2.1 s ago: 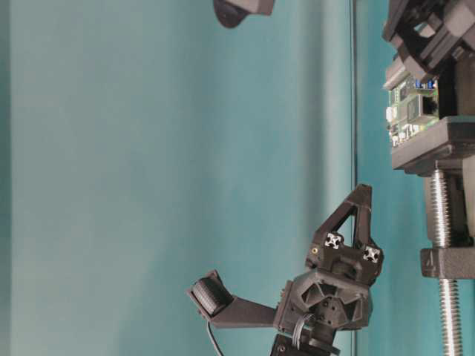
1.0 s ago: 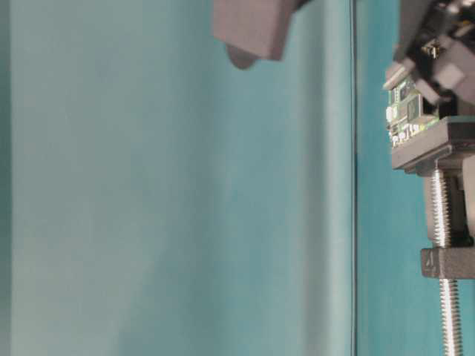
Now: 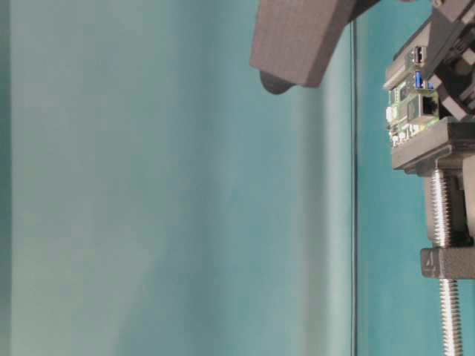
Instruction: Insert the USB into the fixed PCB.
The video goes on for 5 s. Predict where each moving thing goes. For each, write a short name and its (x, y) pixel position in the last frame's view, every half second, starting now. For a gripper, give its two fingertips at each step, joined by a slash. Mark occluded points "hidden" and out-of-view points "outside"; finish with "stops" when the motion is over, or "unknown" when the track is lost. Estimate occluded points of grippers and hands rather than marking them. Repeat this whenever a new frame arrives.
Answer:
right gripper: (462, 119)/(471, 115) outside (459, 88)/(469, 81) outside outside outside outside outside outside outside (456, 48)/(466, 50)

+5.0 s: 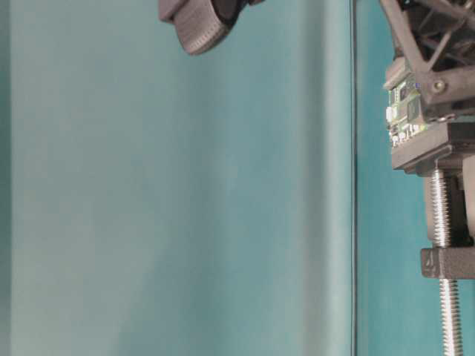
right gripper: (456, 48)/(466, 50) (442, 46)/(452, 48) (434, 45)/(445, 47) (431, 46)/(441, 48) (427, 46)/(438, 48) (426, 46)/(436, 48) (425, 46)/(435, 48) stops

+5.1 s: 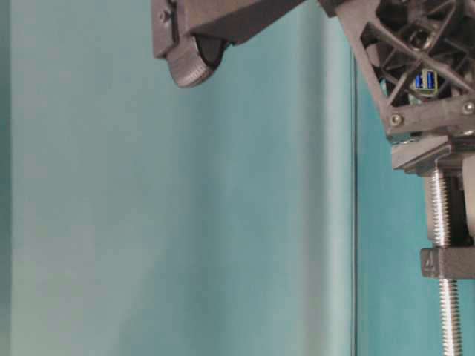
right gripper: (422, 46)/(432, 48) (421, 47)/(431, 49) (421, 47)/(431, 49) (422, 46)/(432, 48) (421, 46)/(433, 48) (418, 44)/(438, 46) (407, 40)/(450, 42) (402, 37)/(454, 39) outside outside outside

